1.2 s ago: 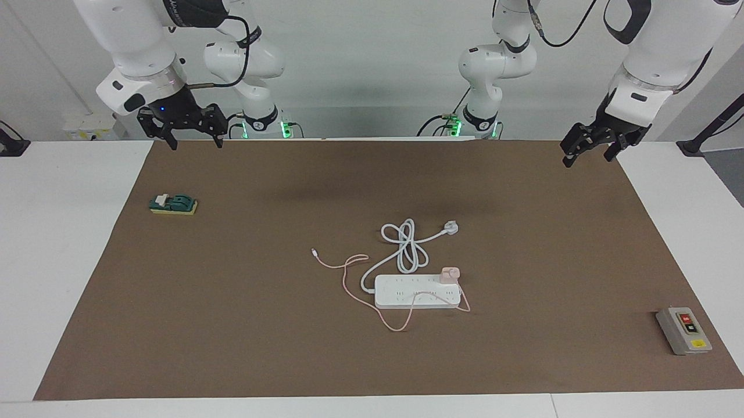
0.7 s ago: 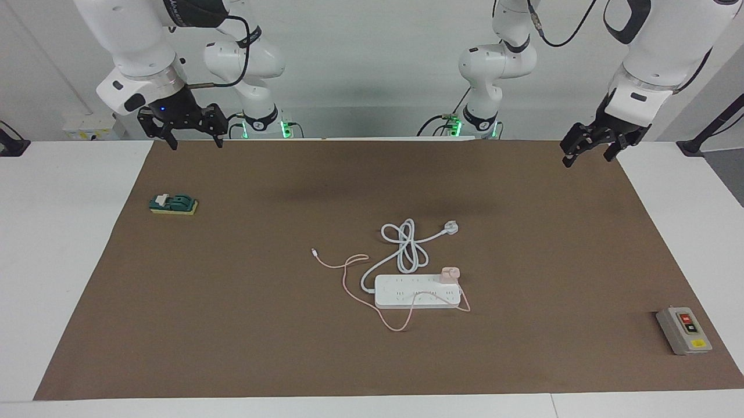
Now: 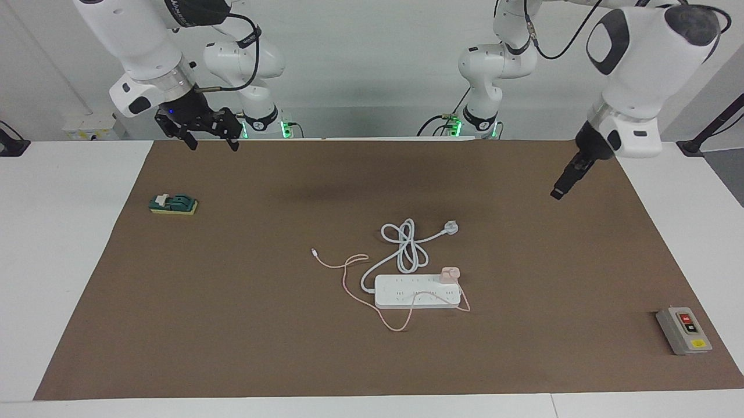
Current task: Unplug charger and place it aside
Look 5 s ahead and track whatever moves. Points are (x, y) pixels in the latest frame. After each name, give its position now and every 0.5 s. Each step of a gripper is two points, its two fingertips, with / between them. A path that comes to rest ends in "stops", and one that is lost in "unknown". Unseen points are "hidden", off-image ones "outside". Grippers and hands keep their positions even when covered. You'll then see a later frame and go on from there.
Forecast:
pink charger with cable: (450, 274) (450, 274) (450, 274) (450, 274) (450, 274) (450, 274) (462, 267) (476, 259) (530, 244) (580, 231) (574, 242)
robot's left gripper: (562, 192)/(580, 171) (522, 261)/(520, 230) (480, 291)/(475, 259) (460, 293)/(456, 263) (456, 287)/(454, 274) (455, 284)/(454, 275) (457, 282)/(456, 273) (485, 268)/(483, 258) (550, 245)/(550, 236) (599, 238)/(600, 230) (588, 245)/(593, 225)
robot's right gripper: (194, 146)/(233, 146) (271, 163)/(295, 178) (341, 199)/(347, 229) (376, 235)/(378, 267) (381, 261)/(387, 293) (394, 268)/(401, 299) (389, 274)/(397, 304) (389, 275)/(398, 305) (389, 275)/(398, 305) (368, 265)/(377, 297) (321, 231)/(335, 262)

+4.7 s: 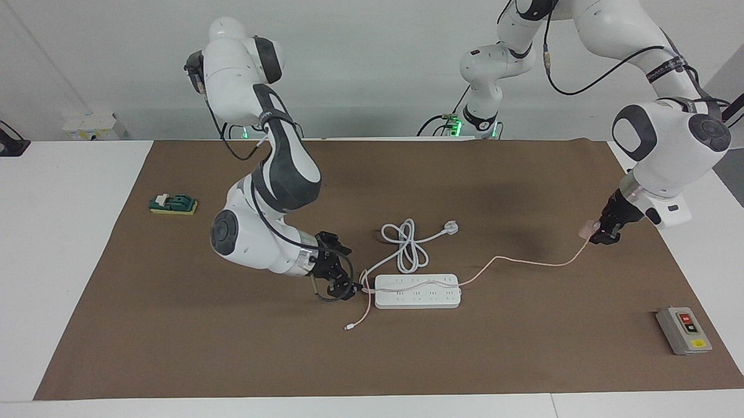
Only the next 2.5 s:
pink charger with cable: (589, 230) (563, 250) (548, 262) stops
robot's left gripper: (595, 241)/(597, 232) (590, 245)/(598, 221) (603, 202)/(626, 185) (588, 160)/(625, 155) (572, 162)/(611, 159) (576, 161)/(615, 159)
robot's right gripper: (349, 254)/(359, 286) (294, 214)/(316, 240) (214, 176)/(251, 183) (175, 146)/(219, 147) (164, 126)/(208, 125) (167, 140)/(210, 140)

